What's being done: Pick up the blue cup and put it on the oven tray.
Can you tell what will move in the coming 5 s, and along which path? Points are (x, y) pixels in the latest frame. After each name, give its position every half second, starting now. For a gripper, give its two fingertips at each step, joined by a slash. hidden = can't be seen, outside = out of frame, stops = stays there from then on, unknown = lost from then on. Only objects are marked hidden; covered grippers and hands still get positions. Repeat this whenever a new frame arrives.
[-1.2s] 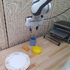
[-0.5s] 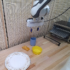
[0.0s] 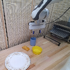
blue cup: (33, 42) (33, 42) (33, 42) (33, 42) (33, 41) (32, 41) (33, 36) (37, 30) (42, 28) (48, 26) (52, 26)
gripper: (40, 33)/(34, 33) (39, 36)/(34, 37) (40, 40)/(35, 40) (39, 40)/(34, 41) (38, 41)/(34, 42) (36, 40)/(35, 40) (37, 36)/(36, 36) (40, 30)/(40, 30) (45, 27)/(45, 27) (51, 25)/(51, 25) (56, 24)/(56, 24)

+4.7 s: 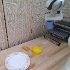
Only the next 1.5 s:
blue cup: (50, 25) (53, 26) (56, 28) (58, 29)
gripper: (53, 25)/(53, 25) (58, 25)/(57, 25) (61, 27)/(60, 27) (62, 30)/(62, 30)

